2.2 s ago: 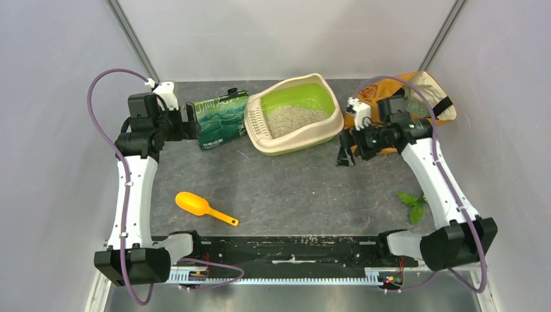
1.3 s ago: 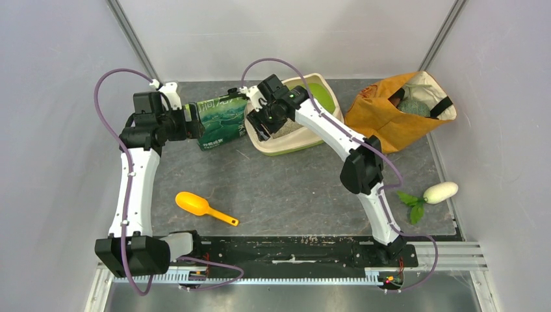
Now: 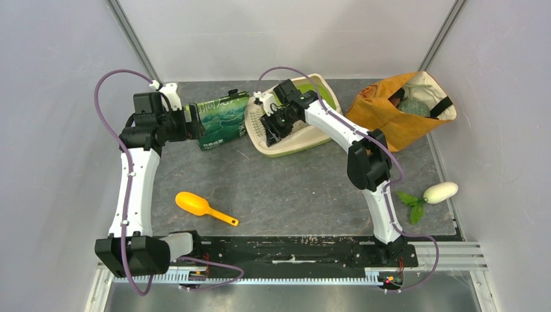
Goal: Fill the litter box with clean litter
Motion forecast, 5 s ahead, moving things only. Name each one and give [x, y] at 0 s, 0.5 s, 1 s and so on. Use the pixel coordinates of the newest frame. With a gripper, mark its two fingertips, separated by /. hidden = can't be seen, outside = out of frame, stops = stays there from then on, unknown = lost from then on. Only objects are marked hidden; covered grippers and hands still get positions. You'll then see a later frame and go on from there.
cream and green litter box: [294, 116] [295, 127] [297, 137] [298, 139] [302, 144] [309, 147] stops
green litter bag: [220, 121] [220, 121] [220, 121] [220, 121] [220, 121] [220, 121] [220, 121] [218, 127] [217, 155] [217, 162] [217, 162]
black bag clip: [233, 94] [233, 94] [233, 94] [233, 94] [233, 94] [233, 94] [233, 94] [233, 106] [232, 133] [232, 142] [232, 142]
robot's left gripper: [180, 131]/[204, 129] [182, 131]/[205, 129] [186, 130]/[209, 130] [187, 130]/[210, 130] [186, 126]/[209, 127] [190, 105]/[209, 117] [200, 95]/[210, 114] [209, 115]/[209, 117] [200, 142]/[200, 142] [205, 151]/[205, 151] [205, 151]/[205, 151]
robot's right gripper: [270, 145]/[275, 141] [291, 160]/[294, 155] [310, 159]/[316, 150] [294, 173]/[300, 165] [314, 183]/[318, 174] [333, 181]/[338, 172] [312, 163]/[320, 148] [299, 146]/[308, 128] [264, 139]/[268, 116] [236, 152]/[235, 131] [231, 147]/[230, 135]

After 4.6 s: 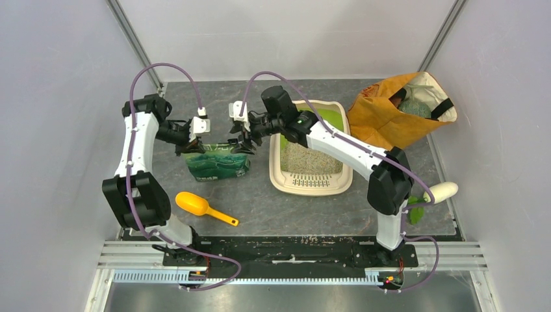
black bag clip: [232, 142] [232, 142] [232, 141] [271, 119] [352, 153] [374, 177] [376, 179] [376, 179] hidden hidden hidden
robot's left gripper: [205, 151]/[205, 151] [205, 150]/[205, 150] [205, 149]/[205, 149] [205, 147]/[205, 147] [205, 145]/[205, 145] [205, 145]/[205, 145] [205, 145]/[205, 145] [206, 147]/[206, 147] [207, 147]/[207, 147] [208, 147]/[208, 147] [192, 109]/[201, 133]
robot's right gripper: [232, 151]/[231, 132] [231, 146]/[231, 136] [231, 141]/[231, 141] [253, 121]/[253, 121] [370, 152]/[370, 152] [372, 176]/[372, 176] [364, 184]/[375, 172] [340, 147]/[353, 134] [260, 134]/[269, 125] [237, 143]/[242, 135] [236, 139]/[236, 139]

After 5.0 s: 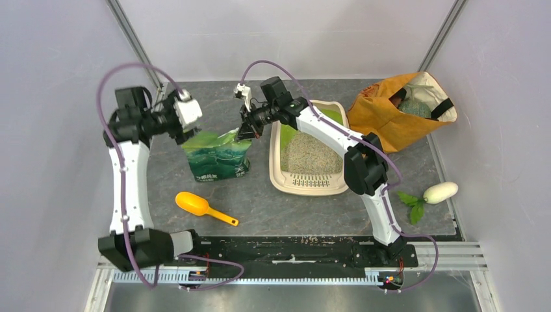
robot's left gripper: [191, 106]/[201, 128] [187, 115]/[198, 119] [199, 135]/[207, 135] [204, 135]/[204, 135] [205, 141]/[205, 141] [204, 133]/[204, 133] [206, 159]/[206, 159] [203, 163]/[203, 163] [203, 154]/[203, 154] stops
robot's right gripper: [236, 139]/[236, 139] [236, 144]/[236, 144] [235, 142]/[235, 142] [236, 150]/[238, 136] [236, 147]/[238, 133] [231, 149]/[232, 144] [231, 143]/[231, 143] [238, 145]/[243, 134] [237, 128]/[241, 117] [235, 134]/[238, 126] [229, 135]/[230, 128]

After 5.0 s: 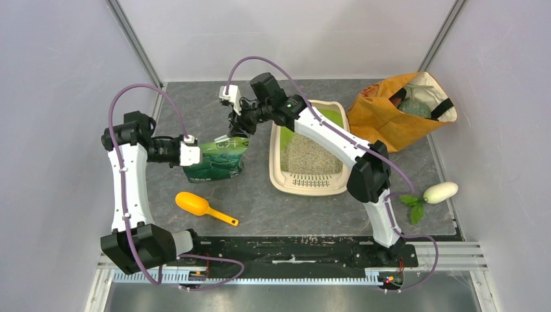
robot's left gripper: [204, 153]/[204, 153] [204, 153]/[204, 153] [200, 133]/[200, 133] [196, 121]/[199, 127] [200, 132]/[200, 132] [202, 134]/[202, 134] [204, 134]/[204, 134] [206, 128]/[209, 139] [176, 130]/[188, 147] [194, 152]/[195, 157] [195, 154]/[195, 154]
robot's right gripper: [229, 135]/[230, 128] [227, 133]/[228, 129] [227, 131]/[227, 131] [227, 134]/[227, 134] [232, 135]/[232, 135] [239, 141]/[241, 132] [237, 134]/[237, 134] [230, 129]/[230, 129] [234, 129]/[234, 129] [234, 129]/[234, 129] [239, 136]/[247, 133]

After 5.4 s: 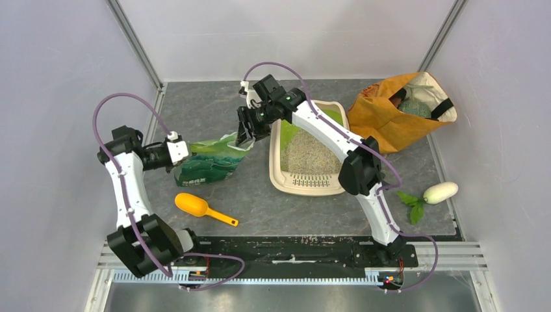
green litter bag: [210, 161] [209, 156] [206, 152] [203, 146] [207, 154] [206, 153] [205, 153] [204, 153] stops
orange plastic scoop: [205, 209] [205, 209] [205, 209] [205, 209] [205, 209] [205, 209] [205, 209] [205, 208] [208, 207] [210, 206] [216, 202]
robot's left gripper: [196, 152]/[196, 152] [208, 144]/[208, 144] [200, 139]/[200, 139] [196, 138]/[196, 138] [199, 145]/[199, 145] [199, 143]/[199, 143] [196, 144]/[196, 144] [195, 145]/[195, 145] [195, 145]/[195, 145] [194, 160]/[194, 160] [192, 160]/[196, 174]
robot's right gripper: [237, 145]/[246, 143] [233, 142]/[233, 142] [220, 136]/[220, 136] [222, 132]/[223, 132] [234, 143]/[246, 143] [229, 136]/[237, 137] [256, 126]/[264, 123] [235, 209]/[241, 192] [225, 225]/[231, 205] [232, 212]/[233, 211] [248, 209]/[249, 205]

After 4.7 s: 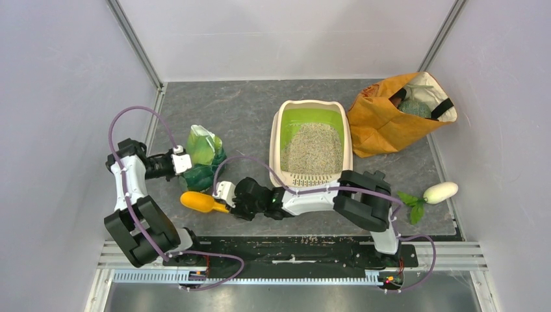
orange plastic scoop: [211, 205] [219, 201] [225, 198] [236, 184] [250, 164] [266, 142] [276, 133] [272, 121] [270, 101] [270, 99] [273, 103]
robot's left gripper: [194, 164]/[194, 164] [189, 156]/[196, 176] [182, 146]/[192, 166] [172, 136]/[186, 156] [148, 92]/[173, 112] [223, 78]/[237, 98] [258, 111]/[263, 118] [262, 120]/[262, 121] [250, 98]/[250, 99] [253, 98]/[253, 98] [256, 102]/[256, 103]
robot's right gripper: [236, 212]/[237, 209] [250, 209]/[251, 204] [255, 206]/[256, 201] [256, 205]/[257, 200] [270, 186]/[271, 181] [301, 152]/[303, 147] [306, 145]/[308, 140] [296, 147]/[307, 122] [306, 103]/[322, 93] [299, 93]/[303, 95] [290, 101]/[292, 103]

